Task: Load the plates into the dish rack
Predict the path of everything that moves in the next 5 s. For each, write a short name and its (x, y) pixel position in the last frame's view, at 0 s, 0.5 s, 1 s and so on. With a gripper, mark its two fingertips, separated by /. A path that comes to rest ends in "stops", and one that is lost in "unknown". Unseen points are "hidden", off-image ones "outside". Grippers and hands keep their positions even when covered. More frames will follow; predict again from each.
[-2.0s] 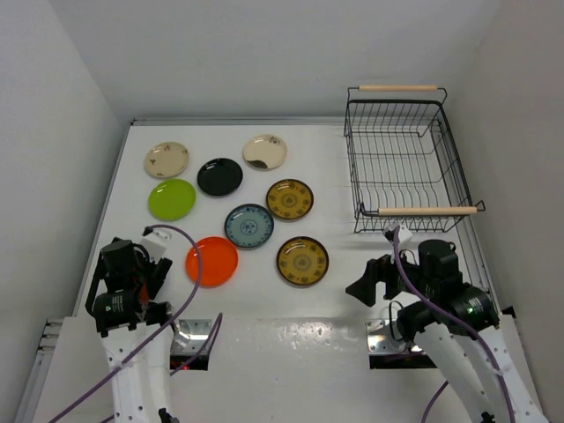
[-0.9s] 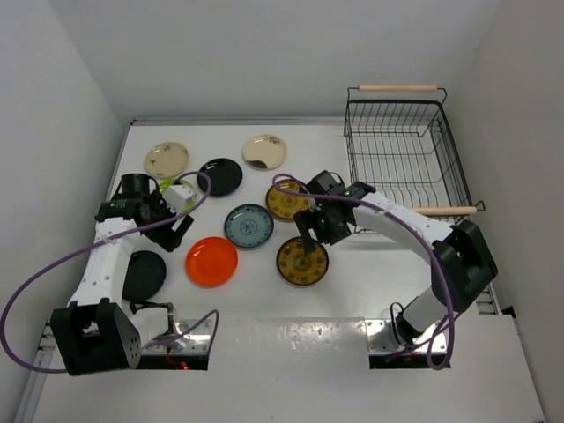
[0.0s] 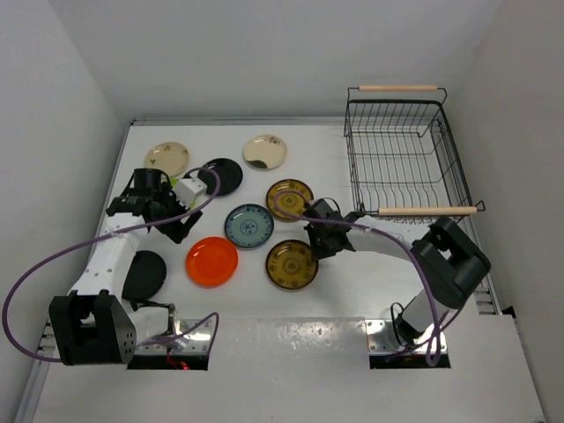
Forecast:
yellow patterned plate: (292, 264) (307, 192) (385, 149) hidden hidden hidden (438, 188) hidden (438, 188) stops
yellow patterned plate: (290, 199) (290, 199) (290, 199) (290, 199) (290, 199) (290, 199) (290, 199) (290, 201) (293, 219) (298, 190) (296, 172)
robot's left gripper: (167, 215)/(187, 233) (166, 204)/(186, 222) (175, 185)/(194, 203) (183, 183)/(200, 199) (183, 182)/(200, 199) (185, 182)/(201, 198) (204, 159)/(220, 175) (265, 186)/(277, 200) (280, 201)/(280, 201) (286, 171)/(286, 171) (285, 149)/(285, 151)
robot's right gripper: (317, 256)/(317, 256) (312, 205)/(312, 205) (426, 124)/(426, 124) (453, 155)/(453, 155) (451, 174)/(451, 174) (447, 184)/(453, 182) (435, 163)/(469, 157) (388, 149)/(425, 143) (370, 163)/(405, 155) (325, 183)/(351, 173) (311, 178)/(311, 178)

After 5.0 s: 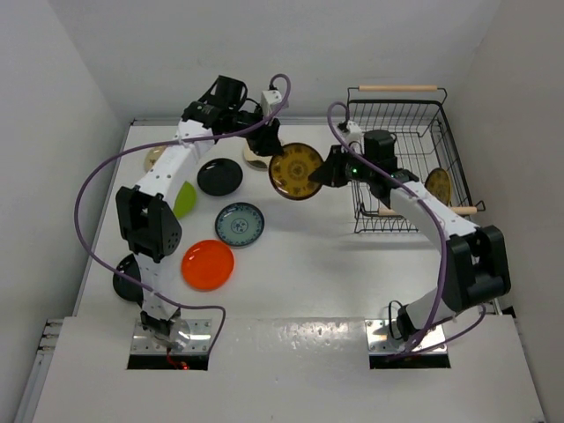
yellow patterned plate: (296, 171) (386, 130) (431, 184) (430, 186) stops
blue patterned plate: (240, 224) (240, 224) (240, 224) (240, 224) (240, 224) (240, 224) (240, 224) (240, 224) (274, 202) (390, 115) hidden
robot's left gripper: (279, 144)/(283, 152) (203, 131)/(220, 143) (209, 171)/(223, 184) (209, 171)/(224, 184) (208, 170)/(224, 185) (201, 169)/(218, 184) (124, 192)/(149, 196) (107, 234)/(133, 234) (105, 223)/(130, 224) (120, 209)/(143, 212) (123, 207)/(146, 210)
robot's right gripper: (313, 175)/(313, 175) (428, 117)/(430, 117) (445, 181)/(446, 181) (439, 196)/(439, 196) (433, 190)/(447, 188) (412, 135)/(422, 135) (268, 197)/(286, 194) (255, 223)/(261, 223) (278, 195)/(278, 195) (432, 123)/(432, 123) (442, 167)/(442, 167)

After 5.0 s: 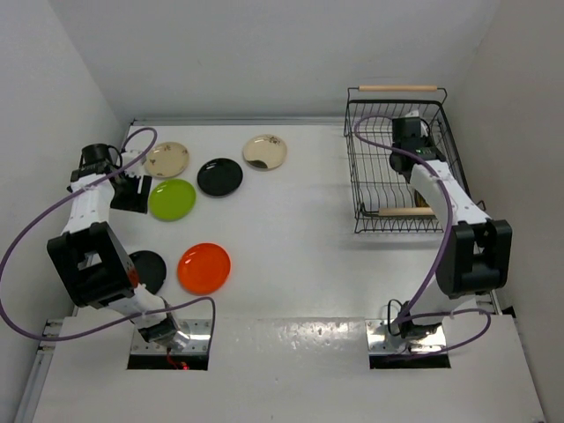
black plate: (139, 276) (139, 276) (139, 276) (139, 276) (146, 273) (175, 198) (219, 178) (268, 172) (354, 179) (410, 184) (412, 188)
robot's left gripper: (123, 207)/(146, 210) (123, 206)/(146, 209) (121, 209)/(145, 216) (112, 268)/(133, 273) (126, 274)/(127, 274) (137, 187)/(137, 187) (204, 167)/(205, 167) (161, 152)/(182, 164) (143, 161)/(168, 171) stops
robot's right gripper: (442, 166)/(442, 166) (436, 181)/(436, 181) (419, 186)/(442, 178) (405, 159)/(439, 150) (394, 153)/(428, 142) (302, 174)/(326, 156) (237, 182)/(246, 177) (291, 149)/(293, 149) (425, 160)/(427, 159) (419, 192)/(421, 192) (420, 198)/(422, 198)

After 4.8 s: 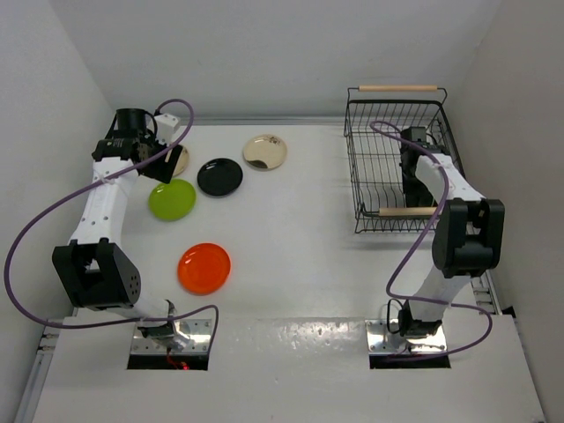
black plate: (219, 176) (219, 176) (219, 176) (219, 176) (227, 183) (247, 184) (264, 179) (331, 141) (394, 167) (403, 187) (406, 191)
robot's left gripper: (144, 166)/(168, 175) (144, 166)/(169, 175) (159, 171)/(181, 180) (184, 164)/(203, 170) (203, 175)/(212, 177) (226, 183)/(226, 183) (252, 161)/(252, 161) (212, 144)/(228, 154) (157, 169)/(177, 174) (139, 182)/(161, 185) (139, 191)/(160, 194)
robot's right gripper: (421, 199)/(423, 199) (416, 198)/(426, 197) (417, 183)/(432, 181) (394, 160)/(423, 158) (364, 162)/(393, 155) (319, 176)/(343, 166) (280, 185)/(288, 184) (325, 160)/(326, 160) (420, 169)/(421, 169) (417, 194)/(418, 194) (403, 198)/(424, 196)

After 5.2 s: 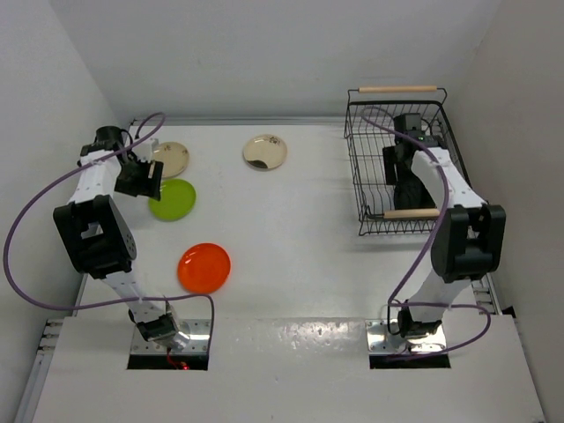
cream floral plate: (167, 160) (167, 160) (167, 160) (167, 160) (184, 158) (231, 144) (256, 164) (283, 160) (397, 160) (398, 186) (399, 191)
robot's left gripper: (137, 194)/(159, 198) (134, 184)/(156, 186) (135, 167)/(154, 163) (145, 162)/(156, 159) (166, 155)/(166, 155) (205, 128)/(205, 128) (238, 147)/(238, 147) (206, 134)/(228, 141) (134, 172)/(163, 178) stops
robot's right gripper: (401, 183)/(430, 179) (389, 143)/(407, 142) (328, 147)/(352, 143) (307, 141)/(329, 136) (305, 146)/(328, 140) (280, 144)/(304, 138) (273, 160)/(282, 160) (306, 149)/(306, 149) (416, 150)/(416, 150) (413, 183)/(413, 183) (398, 182)/(420, 177)

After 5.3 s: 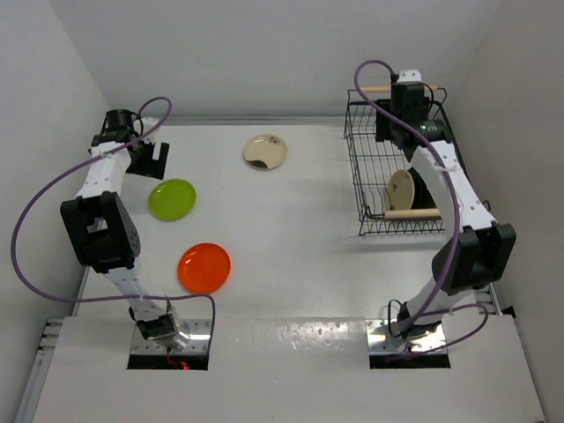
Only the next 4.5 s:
cream plate with dark patch: (264, 152) (264, 152) (264, 152) (262, 145) (274, 117) (328, 144) (388, 184) (390, 192) stops
robot's left gripper: (131, 171)/(160, 177) (129, 172)/(159, 177) (126, 176)/(155, 180) (119, 178)/(149, 181) (118, 177)/(148, 180) (123, 176)/(152, 179) (122, 172)/(152, 177) (122, 172)/(152, 177) (122, 178)/(152, 183) (112, 196)/(143, 199)
robot's right gripper: (388, 131)/(411, 130) (286, 136)/(305, 141) (283, 151)/(293, 160) (282, 154)/(282, 154) (290, 122)/(290, 122) (392, 110)/(392, 110) (408, 171)/(408, 171) (400, 183)/(401, 182) (379, 160)/(404, 154) (229, 209)/(244, 202)

